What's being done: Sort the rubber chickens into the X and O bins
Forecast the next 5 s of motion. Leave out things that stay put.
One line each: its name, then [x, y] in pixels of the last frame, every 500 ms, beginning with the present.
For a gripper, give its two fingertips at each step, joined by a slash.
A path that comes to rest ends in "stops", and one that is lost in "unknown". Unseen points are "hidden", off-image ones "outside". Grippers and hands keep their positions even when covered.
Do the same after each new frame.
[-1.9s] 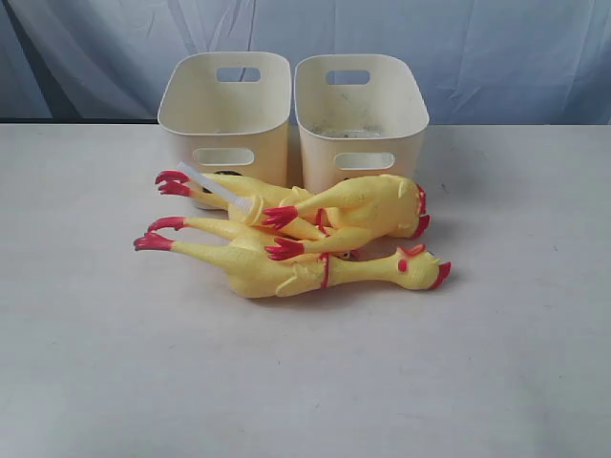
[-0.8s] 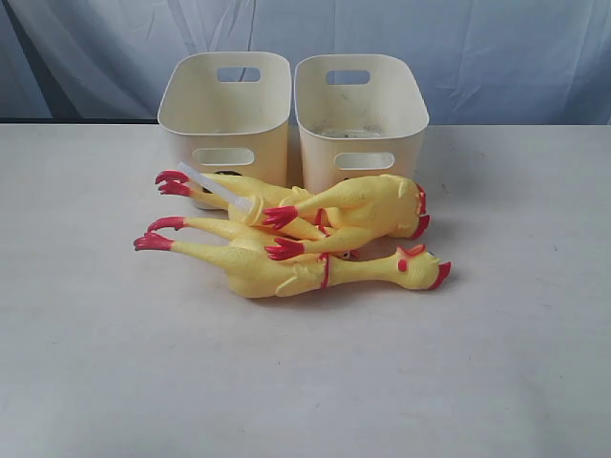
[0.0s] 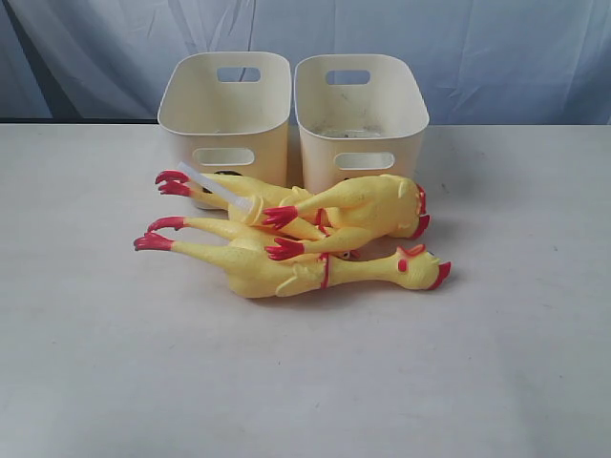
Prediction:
robot's right gripper: outside outside outside outside [593, 154]/[593, 154] [464, 177]/[464, 177] [378, 193]/[378, 193] [310, 224]/[315, 168] [283, 227]/[283, 177] [310, 232]/[308, 183] [300, 217]/[296, 169]

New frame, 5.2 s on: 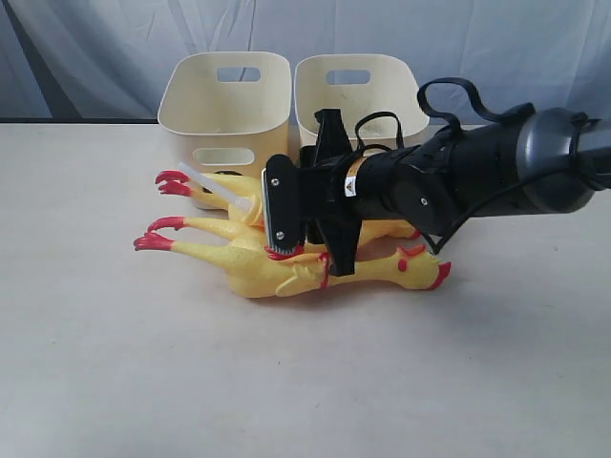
headless rubber chicken body: [355, 212] [361, 202] [367, 191] [368, 166] [349, 95] [349, 76] [340, 64] [345, 95] [350, 127] [351, 135] [351, 135]
robot's right gripper: [299, 219]/[294, 173] [299, 212]/[298, 200] [299, 197]/[298, 185] [313, 138]/[312, 124] [310, 7]/outside outside outside [362, 24]/[371, 17] [345, 33]/[392, 2] [320, 39]/[366, 6] [250, 148]/[282, 106]

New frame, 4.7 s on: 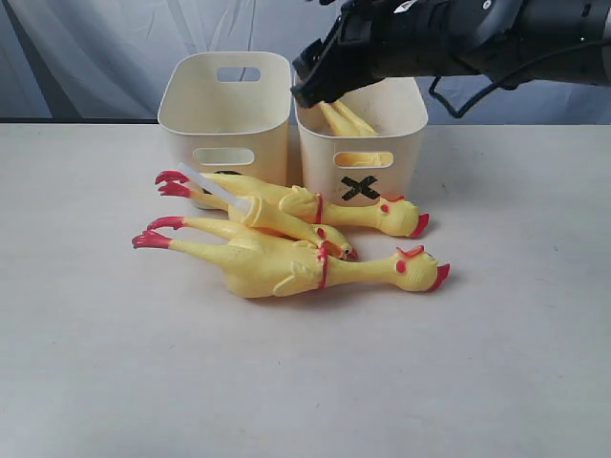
rubber chicken head with white tube: [274, 219] [274, 219] [274, 219] [274, 219] [273, 219] [272, 220] [272, 220] [264, 211] [250, 138] [274, 97] [324, 87]
robot's right gripper: [300, 69]/[343, 35] [227, 172]/[257, 127] [226, 204]/[263, 173] [230, 212]/[269, 187] [227, 222]/[266, 196] [231, 222]/[264, 199] [234, 220]/[261, 201] [228, 215]/[255, 196] [211, 149]/[243, 129] [231, 10]/outside [280, 9]/outside

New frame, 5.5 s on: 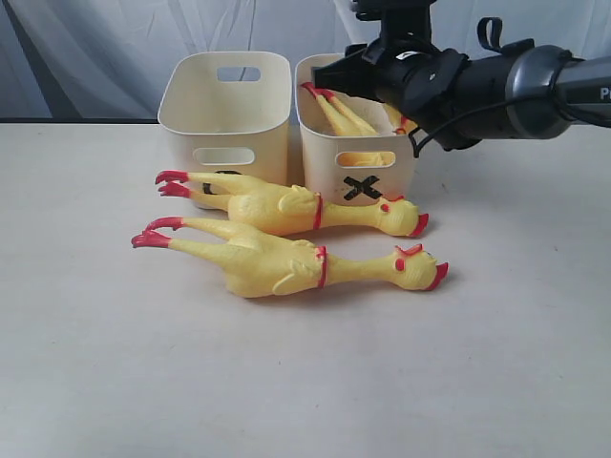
rubber chicken head with white tube: [374, 76] [355, 102] [336, 128] [332, 134] stops
robot's left gripper: outside outside outside outside outside outside outside outside outside outside [31, 137]/[31, 137]
robot's right gripper: [350, 61]/[383, 57] [352, 64]/[385, 60] [342, 52]/[396, 47] [350, 1]/outside [415, 17]/[416, 17] [473, 69]/[474, 69] [562, 143]/[562, 143] [556, 384]/[556, 384] [606, 429]/[606, 429] stops

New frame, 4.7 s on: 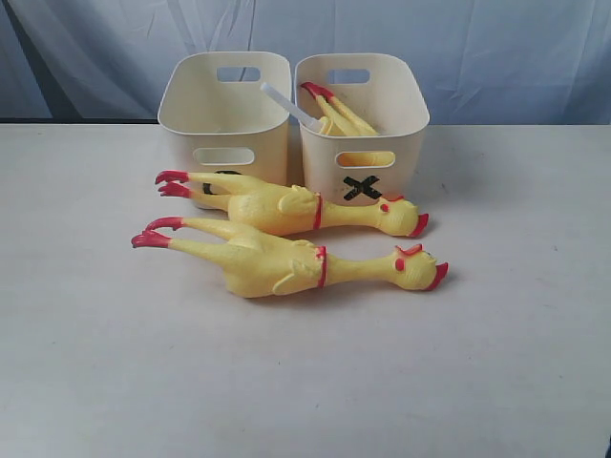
robot's left gripper: outside [53, 155]/[53, 155] [81, 175]/[81, 175] [21, 135]/[22, 135] [131, 200]/[131, 200] [227, 214]/[228, 214] [299, 234]/[299, 234] [365, 231]/[365, 231] [362, 241]/[379, 283] [368, 245]/[380, 287] [366, 260]/[375, 296]

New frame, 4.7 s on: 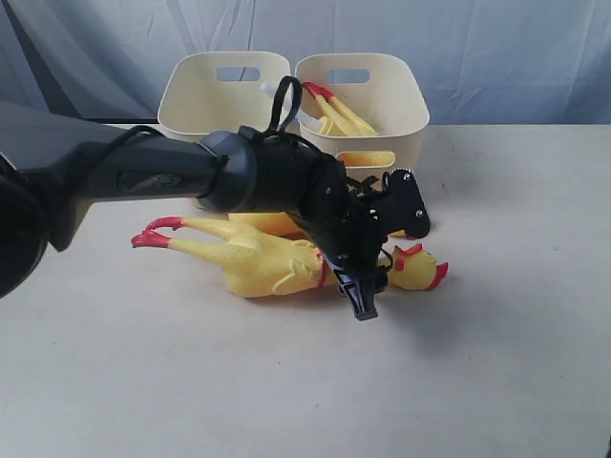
whole yellow rubber chicken: [285, 264] [285, 266] [280, 276] [274, 282] [282, 262] [304, 139] [286, 101] [221, 76] [196, 45] [206, 41] [221, 46]
robot's left gripper: [369, 250]/[380, 291] [367, 264]/[374, 295] [363, 286]/[367, 301] [359, 314]/[362, 330] [386, 306]/[386, 325] [426, 149]/[428, 171] [389, 79]/[394, 100] [301, 13]/[312, 30] outside outside outside

